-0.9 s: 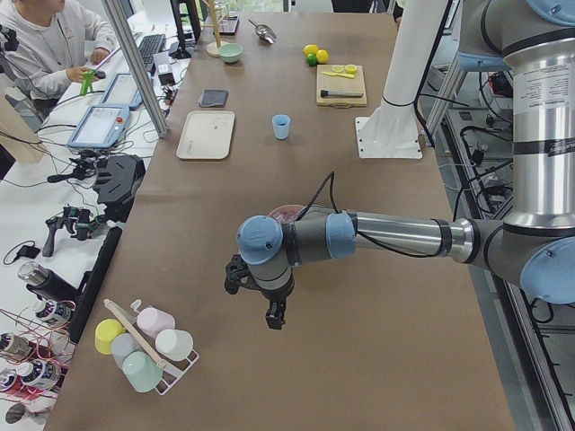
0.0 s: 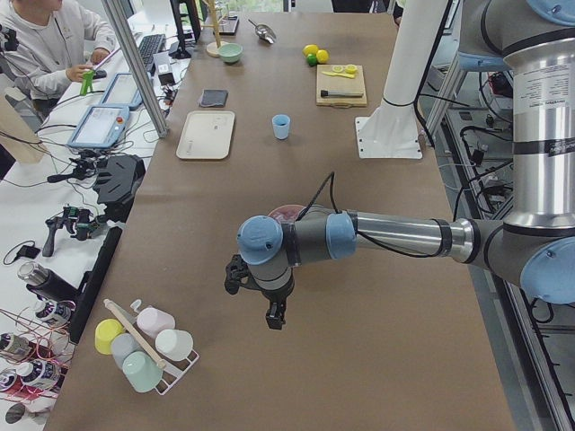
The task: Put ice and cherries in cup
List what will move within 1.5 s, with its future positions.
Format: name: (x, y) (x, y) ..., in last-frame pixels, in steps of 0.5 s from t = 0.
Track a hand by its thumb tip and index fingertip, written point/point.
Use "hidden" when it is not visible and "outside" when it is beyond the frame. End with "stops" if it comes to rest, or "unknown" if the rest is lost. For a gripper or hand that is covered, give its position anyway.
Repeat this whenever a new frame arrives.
hand on the left: (92, 67)/(96, 72) (57, 31)/(55, 32) (44, 19)/(39, 19) (84, 64)/(85, 67)

